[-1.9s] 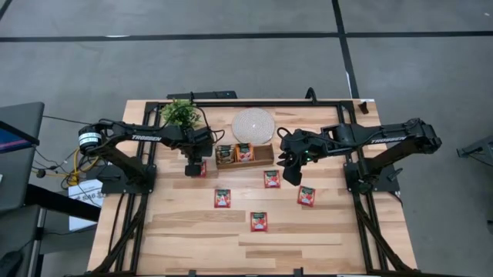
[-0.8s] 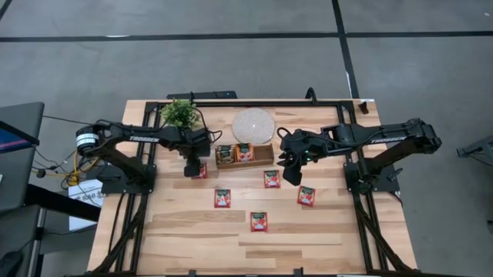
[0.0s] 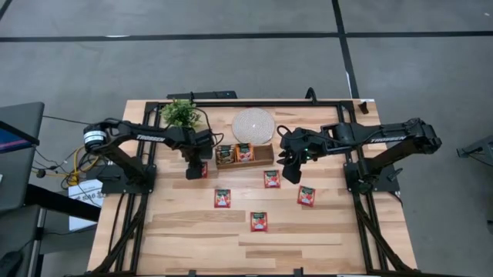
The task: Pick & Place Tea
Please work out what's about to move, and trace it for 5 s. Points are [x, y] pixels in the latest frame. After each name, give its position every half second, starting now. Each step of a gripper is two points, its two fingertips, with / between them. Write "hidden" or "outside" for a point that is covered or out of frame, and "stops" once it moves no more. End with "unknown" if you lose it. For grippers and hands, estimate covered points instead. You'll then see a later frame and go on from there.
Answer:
red tea bag: [200, 169] [195, 174] [196, 173] [196, 172] [196, 171] [206, 152] [230, 148] [254, 145] [264, 143] stops
robot's left gripper: [198, 167]/[198, 170] [195, 165]/[196, 168] [197, 165]/[197, 168] [197, 167]/[197, 169] [195, 164]/[195, 164] [200, 147]/[200, 147] [233, 140]/[233, 140] [255, 141]/[255, 141] [263, 135]/[263, 135] stops
robot's right gripper: [277, 162]/[279, 157] [277, 162]/[279, 157] [277, 162]/[279, 157] [278, 162]/[279, 157] [278, 162]/[279, 157] [272, 160]/[274, 155] [263, 147]/[265, 142] [264, 139]/[267, 129] [267, 134]/[270, 126] [267, 134]/[270, 126] [263, 138]/[265, 130]

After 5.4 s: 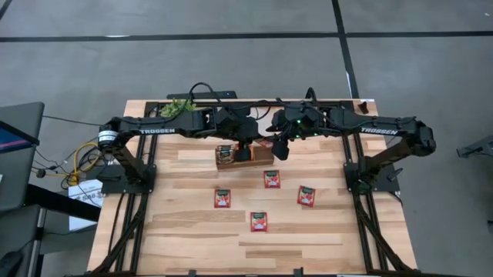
robot's left gripper: [262, 137]/[262, 137] [263, 137]/[263, 137] [262, 137]/[262, 137] [262, 135]/[262, 135] [260, 131]/[261, 136] [224, 131]/[225, 137] [208, 144]/[210, 150] [204, 145]/[207, 151] [200, 152]/[202, 157] stops
robot's right gripper: [264, 138]/[266, 131] [264, 139]/[266, 133] [264, 137]/[265, 135] [263, 139]/[263, 139] [263, 137]/[263, 137] [258, 140]/[258, 140] [265, 136]/[265, 136] [262, 142]/[262, 142] stops

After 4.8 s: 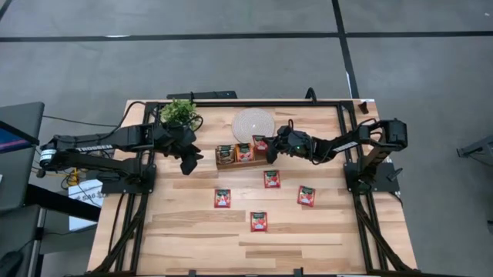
robot's right gripper: [262, 139]/[262, 139] [261, 141]/[263, 139] [261, 137]/[263, 134] [284, 165]/[286, 161] [279, 174]/[281, 170] [277, 174]/[281, 169] [275, 172]/[279, 168] [276, 174]/[279, 170] [276, 178]/[279, 174] stops

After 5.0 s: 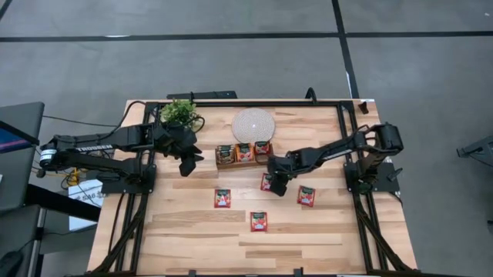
red tea bag: [270, 182] [270, 182] [275, 185] [271, 181] [261, 160] [259, 151] [259, 148] [259, 146] [259, 148] [261, 151] [262, 152]
robot's right gripper: [276, 180]/[278, 176] [278, 180]/[278, 178] [279, 179]/[279, 179] [279, 178]/[279, 178] [267, 150]/[267, 150] [263, 144]/[263, 144] [265, 139]/[265, 139] [268, 140]/[268, 140] [265, 141]/[265, 141] [264, 142]/[266, 139] [268, 142]/[271, 137]

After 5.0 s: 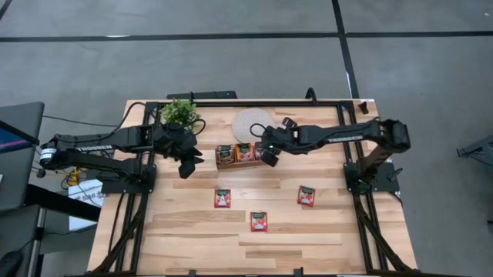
robot's left gripper: [203, 155]/[204, 161] [203, 155]/[204, 161] [203, 155]/[204, 161] [203, 155]/[204, 160] [203, 156]/[205, 161] [216, 151]/[217, 157] [212, 143]/[212, 149] [197, 142]/[197, 148] [194, 144]/[193, 150] [195, 149]/[195, 155] [196, 152]/[196, 157]
robot's right gripper: [268, 142]/[271, 137] [305, 180]/[307, 174] [314, 191]/[318, 183] [312, 192]/[315, 184] [309, 188]/[312, 181] [311, 192]/[314, 185] [311, 188]/[312, 185] [312, 187]/[312, 187] [303, 177]/[303, 177] [281, 153]/[281, 153] [266, 138]/[266, 138]

